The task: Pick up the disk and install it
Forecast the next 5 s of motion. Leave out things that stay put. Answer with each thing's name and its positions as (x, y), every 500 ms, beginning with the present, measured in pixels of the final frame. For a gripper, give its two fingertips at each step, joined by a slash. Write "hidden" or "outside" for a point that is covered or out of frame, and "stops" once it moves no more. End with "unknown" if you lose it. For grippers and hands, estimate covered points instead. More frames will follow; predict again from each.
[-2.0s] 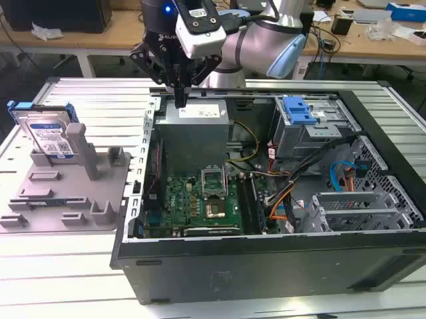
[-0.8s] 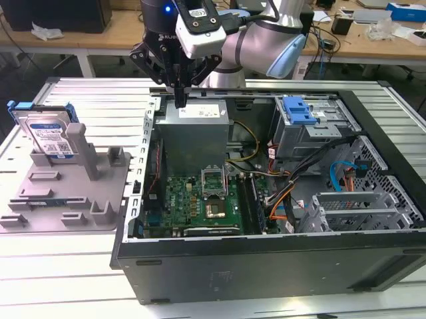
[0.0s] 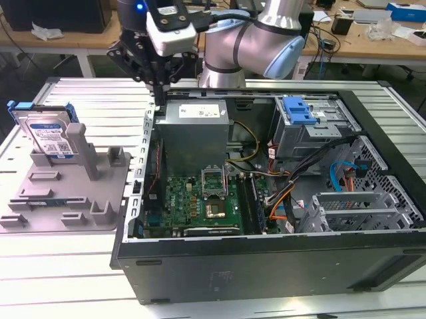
gripper: (157, 104)/(157, 104) (135, 102)/(135, 102) (119, 101)/(119, 101) (104, 101)/(104, 101) (91, 99)/(91, 99) (79, 97)/(78, 97) (68, 95)/(67, 95) (60, 93)/(59, 93) (51, 91)/(51, 91) stops

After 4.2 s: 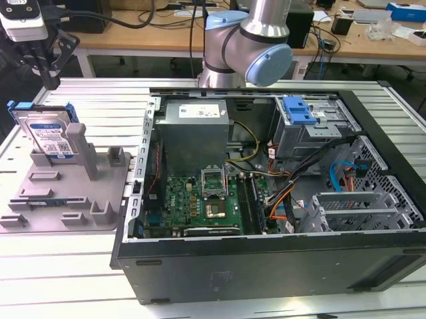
gripper: (50, 91)/(50, 91) (50, 91)/(50, 91) (50, 91)/(50, 91) (50, 91)/(50, 91) (50, 91)/(50, 91) (50, 92)/(49, 92) (49, 92)/(49, 92) (48, 94)/(48, 94) (57, 94)/(39, 96) (60, 94)/(36, 99) (61, 95)/(37, 101)

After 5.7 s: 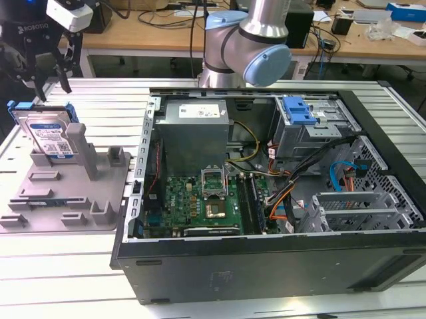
gripper: (64, 95)/(42, 103) (64, 96)/(44, 105) (65, 96)/(46, 106) (65, 98)/(48, 108) (66, 100)/(51, 111) (67, 101)/(54, 112) (68, 100)/(56, 111) (69, 98)/(58, 109) (68, 98)/(60, 109) (61, 95)/(52, 106) (47, 94)/(38, 105)

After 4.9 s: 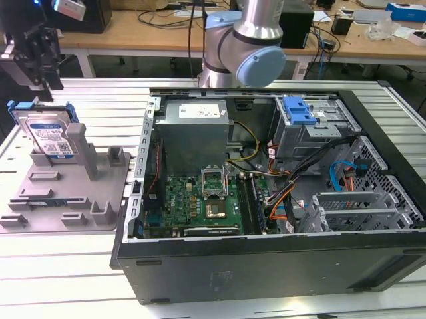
gripper: (51, 94)/(41, 105) (36, 94)/(26, 105) (28, 95)/(18, 106) (27, 95)/(16, 106) (25, 98)/(14, 109) (26, 100)/(16, 111) (27, 103)/(17, 114) (29, 105)/(18, 116) (29, 106)/(19, 118) (30, 108)/(20, 119) (31, 109)/(21, 121)

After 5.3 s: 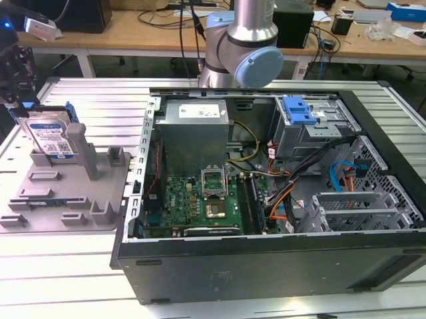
gripper: (32, 110)/(22, 122) (32, 111)/(22, 123) (33, 113)/(23, 124) (34, 114)/(24, 126) (34, 115)/(25, 127) (35, 116)/(25, 128) (35, 117)/(26, 128) stops

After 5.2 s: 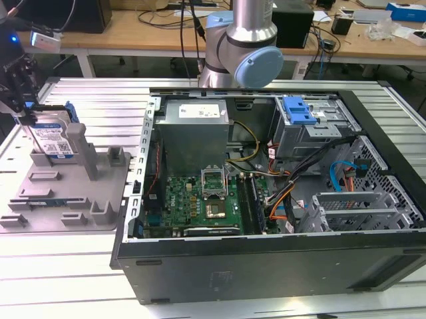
hard drive in blue caddy: (51, 133) (51, 133) (51, 134) (51, 134) (51, 134) (50, 132) (49, 130) (46, 123) (43, 117) (40, 111) (38, 105)
gripper: (35, 120)/(28, 129) (35, 121)/(28, 129) (35, 121)/(28, 129) (35, 121)/(28, 129) (35, 121)/(28, 129) (34, 120)/(28, 128) (32, 116)/(25, 124) (28, 109)/(21, 117) (24, 101)/(16, 109) (20, 94)/(12, 102) (14, 85)/(6, 92)

